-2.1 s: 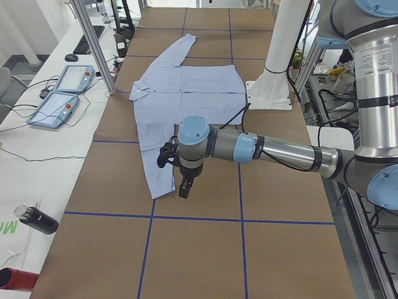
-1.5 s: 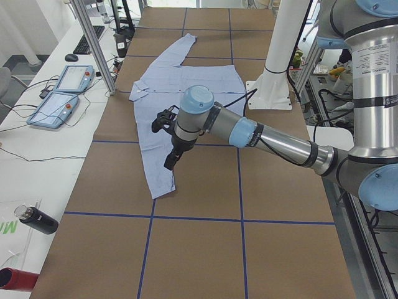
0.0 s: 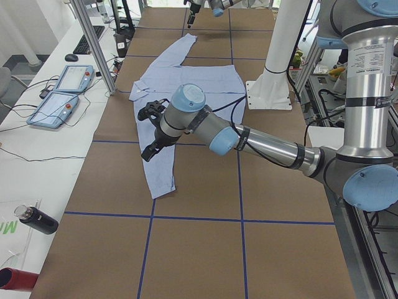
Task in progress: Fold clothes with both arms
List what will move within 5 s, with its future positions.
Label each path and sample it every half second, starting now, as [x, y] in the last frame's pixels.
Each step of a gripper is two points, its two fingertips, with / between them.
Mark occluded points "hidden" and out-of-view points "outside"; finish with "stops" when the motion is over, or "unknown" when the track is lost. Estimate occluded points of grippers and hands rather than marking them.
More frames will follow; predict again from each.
robot's right gripper: [189, 31]/[188, 27] [189, 32]/[188, 29] [187, 33]/[186, 30] [187, 35]/[187, 33] [188, 37]/[188, 34] [187, 37]/[187, 35] stops

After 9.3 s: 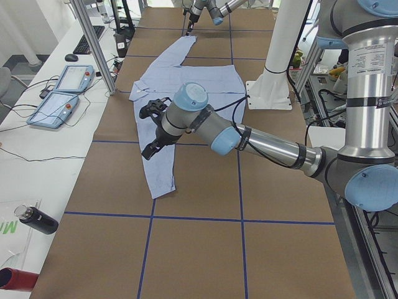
robot's right gripper: [187, 38]/[187, 38] [186, 37]/[186, 37] [188, 37]/[188, 35] [193, 39]/[194, 37] [196, 39]/[196, 37] [196, 40]/[196, 38] [195, 41]/[196, 39] [196, 40]/[196, 40] [191, 37]/[191, 37] [176, 45]/[176, 44] [160, 63]/[160, 63]

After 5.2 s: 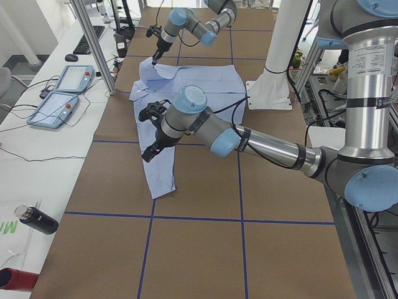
robot's left gripper: [147, 160]/[164, 146] [147, 161]/[164, 148] [148, 163]/[164, 150] [149, 164]/[165, 149] [150, 160]/[165, 145] [151, 173]/[163, 157] [155, 183]/[162, 166] [157, 192]/[163, 176] [165, 192]/[169, 177] [170, 193]/[173, 180] [170, 194]/[172, 182]
robot's right gripper: [154, 67]/[154, 66] [151, 79]/[151, 79] [162, 94]/[163, 89] [158, 93]/[162, 82] [157, 66]/[161, 58] [172, 29]/[171, 21] [184, 8]/[182, 2] [190, 0]/outside stops

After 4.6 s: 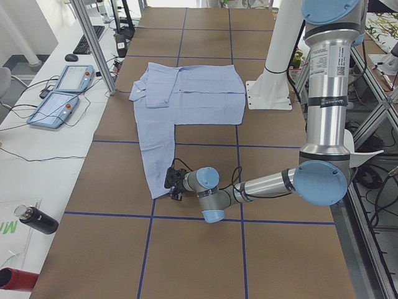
light blue long-sleeved shirt: [180, 108] [180, 108] [180, 108] [180, 107] [181, 105] [184, 100] [185, 97] stops
robot's left gripper: [170, 193]/[172, 181] [169, 194]/[172, 182] [169, 192]/[170, 185] [170, 181]/[170, 181] [162, 154]/[162, 154] [156, 105]/[156, 105] [166, 73]/[166, 73] [169, 68]/[169, 68] [174, 65]/[175, 59] [177, 68]/[180, 58] [188, 79]/[192, 68]
robot's right gripper: outside outside outside outside outside outside outside [191, 0]/outside [191, 0]/outside [190, 1]/outside [194, 17]/[194, 14]

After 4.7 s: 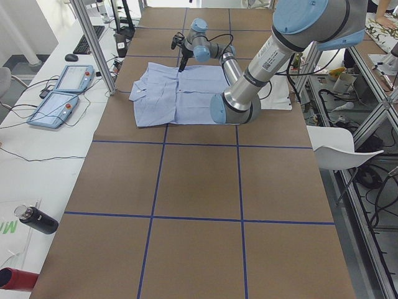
robot's left gripper: [179, 71]/[182, 61] [192, 82]/[196, 71] [210, 97]/[212, 84] [231, 110]/[230, 97] [237, 120]/[235, 109] [237, 124]/[236, 116] [237, 123]/[236, 118] stops
robot's right gripper: [190, 5]/[189, 1] [198, 22]/[199, 19] [215, 36]/[215, 32] [224, 45]/[225, 40] [229, 49]/[229, 44] stops

